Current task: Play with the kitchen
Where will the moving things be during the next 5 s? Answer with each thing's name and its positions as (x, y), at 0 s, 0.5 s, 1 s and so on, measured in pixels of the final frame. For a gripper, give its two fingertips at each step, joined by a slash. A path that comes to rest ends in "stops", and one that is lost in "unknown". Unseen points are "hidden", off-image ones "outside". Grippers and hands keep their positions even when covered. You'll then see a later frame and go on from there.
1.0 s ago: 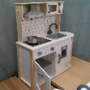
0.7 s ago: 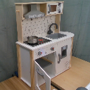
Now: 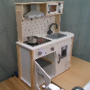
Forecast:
white oven door with window: (42, 83) (42, 83) (43, 82) (44, 82) (46, 81) (48, 81) (49, 80) (50, 79) (50, 79) stops
gripper: (43, 89)/outside (44, 87)/outside (46, 84)/outside (49, 82)/(50, 89) (52, 79)/(53, 87) (55, 76)/(55, 83) (57, 73)/(57, 81) (60, 72)/(60, 79) (62, 71)/(62, 78) (60, 73)/(60, 80) (58, 75)/(59, 82)

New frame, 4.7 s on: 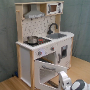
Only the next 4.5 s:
white oven door with window: (50, 78) (51, 78) (51, 77) (51, 76) (50, 75) (50, 73) (49, 72) (48, 71) (46, 70) (45, 69)
gripper: (59, 74)/(59, 81) (57, 74)/(57, 81) (56, 71)/(56, 79) (57, 70)/(58, 77) (58, 68)/(58, 76) (55, 66)/(55, 73) (53, 64)/(54, 71) (51, 61)/(52, 68) (52, 59)/(53, 66) (54, 58)/(54, 65)

